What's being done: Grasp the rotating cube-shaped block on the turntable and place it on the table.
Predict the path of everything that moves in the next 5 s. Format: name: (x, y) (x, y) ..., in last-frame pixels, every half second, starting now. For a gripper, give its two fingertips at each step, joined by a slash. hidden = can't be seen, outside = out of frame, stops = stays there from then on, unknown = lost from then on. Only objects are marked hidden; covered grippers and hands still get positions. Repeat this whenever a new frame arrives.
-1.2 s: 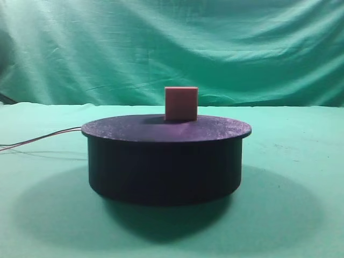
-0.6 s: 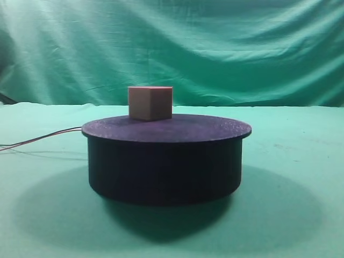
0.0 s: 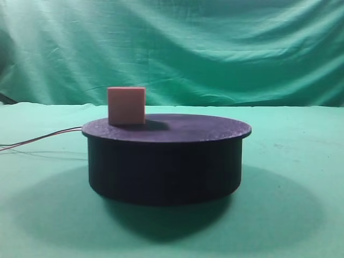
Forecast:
pink cube block: (126, 106) (127, 109) (145, 111) (179, 112) (202, 110) (209, 107) (217, 84) (230, 53) (242, 22) (288, 91) (332, 162)
black robot gripper: outside outside outside outside (236, 0)/(313, 19) (189, 40)/(272, 63) (185, 46)/(257, 64) (207, 32)/(259, 42) (229, 17)/(262, 19) (266, 67)/(303, 66) (300, 118)/(343, 114)

